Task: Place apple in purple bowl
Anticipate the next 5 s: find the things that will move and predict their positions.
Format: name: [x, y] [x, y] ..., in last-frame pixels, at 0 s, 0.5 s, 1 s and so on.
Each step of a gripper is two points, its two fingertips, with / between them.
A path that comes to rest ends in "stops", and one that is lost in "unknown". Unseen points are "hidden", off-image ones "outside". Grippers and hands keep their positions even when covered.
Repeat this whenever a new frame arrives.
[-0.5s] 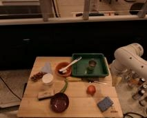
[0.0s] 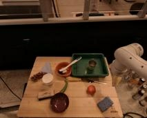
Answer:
robot's right gripper: [114, 86]/[110, 70] [114, 86]/[110, 70] [114, 86]/[110, 70] [114, 90]/[108, 73] [111, 93]/[105, 76] [109, 94]/[102, 78] [108, 95]/[100, 79] [107, 96]/[98, 80] [105, 96]/[96, 81] [104, 97]/[95, 82] [103, 97]/[93, 83]

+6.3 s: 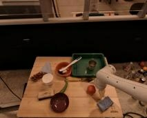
red apple: [91, 90] [91, 90] [91, 90] [91, 90] [91, 90] [92, 89] [93, 88] [92, 89] [89, 90] [86, 91] [83, 91]
robot's right gripper: [101, 97]/[91, 85] [101, 97]/[91, 84] [100, 97]/[89, 85] [98, 96]/[87, 86] [94, 93]/[90, 89] [93, 91]/[92, 90] [93, 91]/[92, 90] [94, 91]/[89, 87] [91, 91]/[88, 89] [88, 91]/[86, 90] [84, 92]/[83, 92]

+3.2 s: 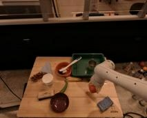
red apple: [93, 88] [90, 89] [88, 90] [85, 91] [82, 92] [79, 93] [76, 94] [74, 95] [71, 96] [68, 96] [65, 97]
robot's right gripper: [93, 90]/[92, 89] [94, 92]/[88, 88] [90, 90]/[88, 89] [86, 91]/[85, 90] [81, 93]/[80, 92] [75, 95]/[74, 94] [71, 96]/[70, 96] [69, 98]/[68, 98] [67, 98]/[66, 98] [66, 99]/[65, 99] [65, 99]/[64, 99]

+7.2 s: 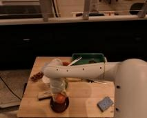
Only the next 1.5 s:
robot's right gripper: [60, 100]/[59, 101] [59, 101]/[58, 101] [59, 101]/[57, 102] [64, 99]/[52, 103]

